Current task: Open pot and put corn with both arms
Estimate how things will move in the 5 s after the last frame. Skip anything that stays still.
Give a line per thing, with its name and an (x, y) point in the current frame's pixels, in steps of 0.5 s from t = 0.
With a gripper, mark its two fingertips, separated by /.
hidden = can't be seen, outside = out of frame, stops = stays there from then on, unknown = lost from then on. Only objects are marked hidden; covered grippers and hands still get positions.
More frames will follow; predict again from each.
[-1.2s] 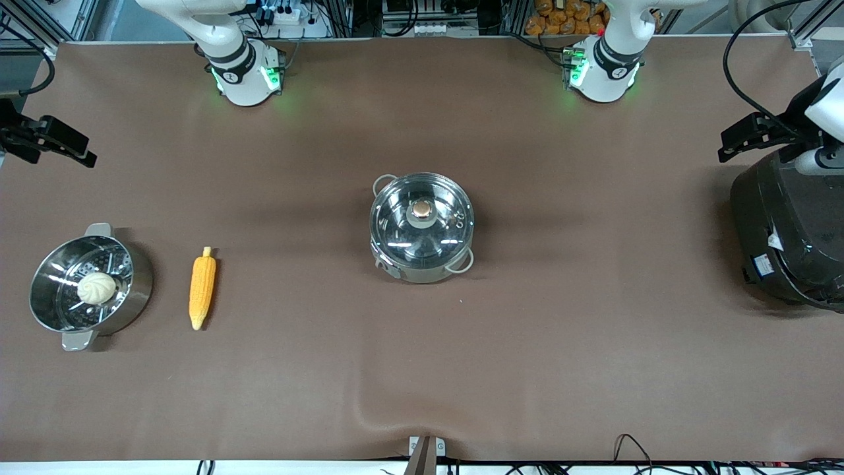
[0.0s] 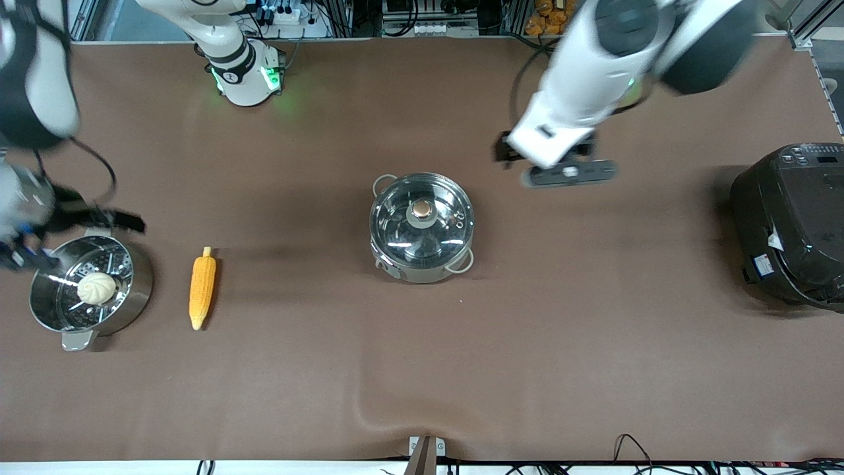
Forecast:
glass pot lid: (422, 218) (422, 218) (422, 218) (422, 218) (461, 223) (532, 233) (603, 242) (637, 262) (632, 266) stops
yellow corn cob: (202, 289) (202, 289) (202, 289) (202, 289) (206, 282) (214, 270) (221, 258) (305, 244) (373, 232) (399, 223) (410, 219)
robot's left gripper: (507, 166)/(555, 162) (430, 197)/(470, 184) (408, 211)/(445, 198) (407, 218)/(442, 205) (411, 218)/(431, 211) (448, 222)/(469, 213) (600, 246)/(623, 239) (652, 276)/(672, 272) (632, 268)/(649, 265) (628, 268)/(654, 264) (659, 262)/(699, 257)
robot's right gripper: (96, 223)/(141, 228) (151, 276)/(188, 280) (165, 297)/(200, 297) (178, 296)/(211, 295) (190, 295)/(209, 293) (184, 293)/(200, 291) (207, 267)/(221, 261) (292, 251)/(305, 239) (376, 243)/(382, 230) (402, 235)/(406, 223) (415, 229)/(418, 219)

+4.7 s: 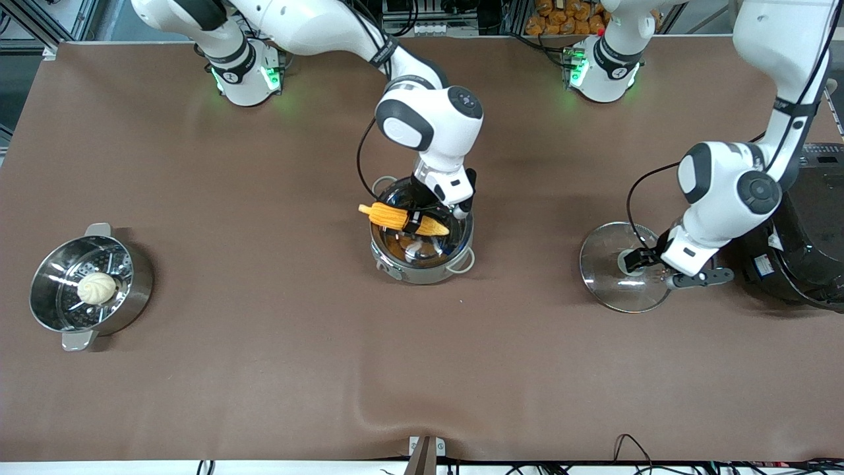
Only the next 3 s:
robot's left gripper: (631, 270)/(665, 265) (684, 245)/(729, 239) (724, 212)/(777, 205) (727, 200)/(782, 194) (728, 190)/(784, 185) (730, 188)/(786, 183) (731, 180)/(786, 174)
robot's right gripper: (406, 233)/(409, 222) (417, 231)/(420, 220) (406, 225)/(423, 204) (331, 247)/(367, 223) (210, 271)/(255, 257) (111, 220)/(162, 216) (47, 171)/(97, 176)

